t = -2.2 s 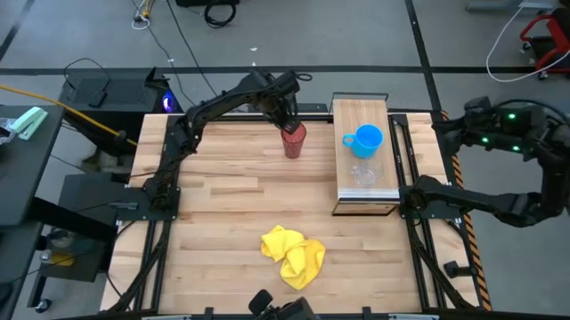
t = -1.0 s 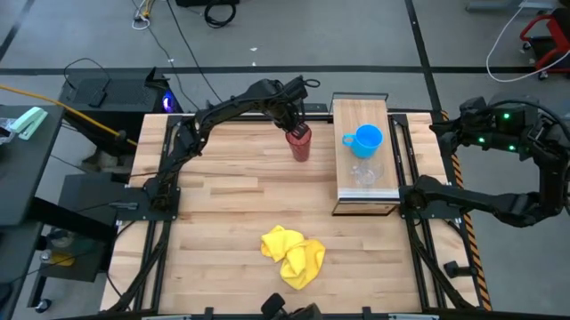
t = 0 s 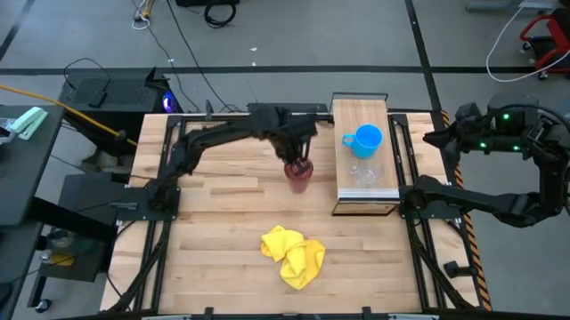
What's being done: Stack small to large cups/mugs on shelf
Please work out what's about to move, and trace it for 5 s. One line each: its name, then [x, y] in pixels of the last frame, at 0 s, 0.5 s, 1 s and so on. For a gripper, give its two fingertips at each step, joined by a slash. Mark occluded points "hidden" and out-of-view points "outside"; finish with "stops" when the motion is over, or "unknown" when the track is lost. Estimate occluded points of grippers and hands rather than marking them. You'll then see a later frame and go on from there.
red translucent tumbler: [298, 175] [312, 215] [317, 224] [319, 224] [318, 220] [319, 217] [321, 218] [326, 228] [325, 232] [318, 224] [314, 218]
robot's left gripper: [294, 160]/[294, 160] [305, 201]/[305, 201] [313, 212]/[313, 212] [313, 209]/[314, 209] [312, 206]/[312, 206] [312, 202]/[313, 203] [313, 202]/[313, 202] [320, 216]/[320, 217] [320, 221]/[320, 222] [313, 209]/[313, 209] [311, 204]/[311, 205]
robot's right gripper: [421, 139]/[423, 136] [436, 167]/[435, 164] [443, 201]/[441, 198] [433, 182]/[433, 181] [454, 138]/[454, 136] [475, 100]/[474, 98] [475, 81]/[473, 79] [426, 160]/[424, 159] [401, 210]/[400, 208] [383, 215]/[384, 214] [367, 212]/[367, 208]

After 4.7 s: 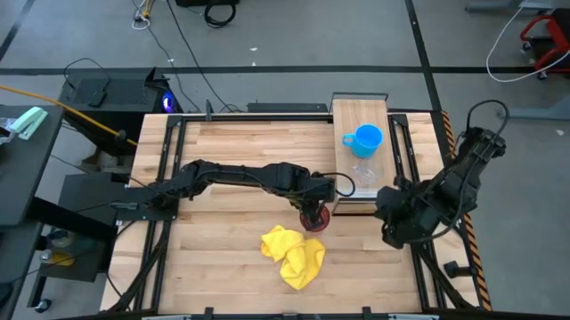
robot's left gripper: [313, 205]/[313, 206] [311, 205]/[311, 206] [312, 204]/[313, 206] [314, 199]/[315, 203] [307, 188]/[309, 191] [280, 172]/[283, 176] [270, 138]/[271, 139] [257, 131]/[258, 132] [257, 138]/[259, 140] [260, 138]/[262, 140] [262, 138]/[264, 139]
robot's right gripper: [375, 216]/[376, 213] [364, 208]/[365, 204] [362, 206]/[362, 202] [362, 207]/[362, 202] [349, 201]/[350, 196] [334, 202]/[334, 197] [326, 198]/[327, 194] [320, 203]/[321, 196] stops

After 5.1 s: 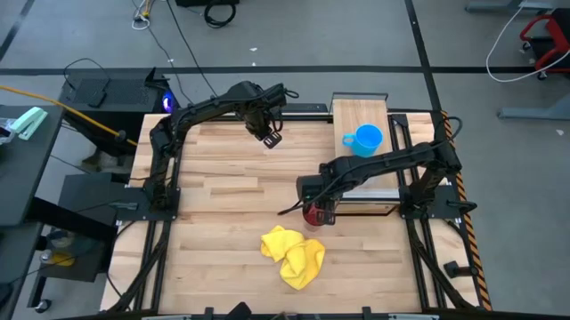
red translucent tumbler: [315, 214] [315, 213] [315, 190] [314, 162] [313, 133] [336, 101] [357, 78] [368, 92] [369, 101] [370, 106] [370, 106]
robot's left gripper: [262, 138]/[264, 139] [263, 137]/[265, 138] [265, 137]/[266, 137] [266, 136]/[266, 136] [266, 136]/[267, 137] [266, 136]/[267, 137] [269, 135]/[269, 136] [272, 134]/[273, 134] stops
robot's right gripper: [320, 203]/[320, 197] [319, 202]/[319, 197] [319, 198]/[319, 198] [323, 171]/[323, 170] [326, 121]/[326, 121] [353, 79]/[354, 78] [375, 74]/[376, 74] [387, 85]/[387, 85] [384, 90]/[384, 90] [389, 100]/[390, 100] [387, 100]/[387, 100]

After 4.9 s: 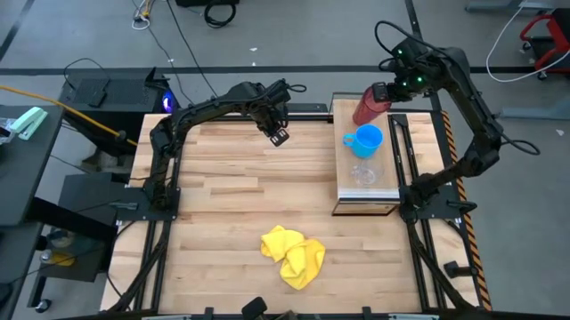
robot's right gripper: [388, 100]/[388, 100] [387, 100]/[387, 100] [383, 99]/[385, 98] [381, 96]/[385, 96] [378, 95]/[385, 94] [378, 93]/[384, 92] [380, 92]/[386, 92] [387, 94]/[393, 94] [404, 84]/[404, 79] [421, 154]/[411, 146] outside

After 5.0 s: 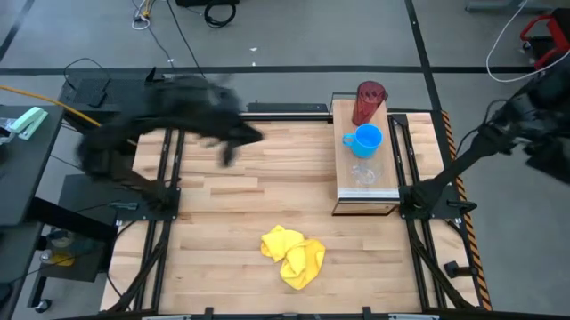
robot's left gripper: [266, 132]/[267, 134] [181, 151]/[180, 154] [184, 176]/[183, 177] [200, 180]/[199, 182] [211, 182]/[210, 183] [214, 187]/[213, 189] [212, 190]/[210, 191] [210, 196]/[209, 197] [224, 200]/[223, 201] [223, 188]/[222, 190] [210, 188]/[209, 189]
robot's right gripper: outside outside [492, 205]/[482, 199] [476, 213]/[466, 209] [449, 220]/[441, 216] [446, 223]/[438, 220] [475, 232]/[467, 230] [473, 250]/[465, 248] [456, 258]/[449, 256] stops

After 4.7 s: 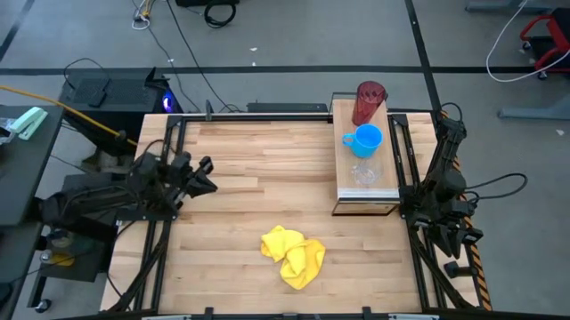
robot's left gripper: [218, 187]/[217, 189] [220, 188]/[219, 189] [213, 181]/[212, 182] [206, 182]/[205, 184] [211, 185]/[211, 186] stops
robot's right gripper: [456, 258]/[449, 256] [452, 262]/[445, 260] [449, 265]/[442, 263] [449, 265]/[442, 263] [438, 271]/[430, 269] stops

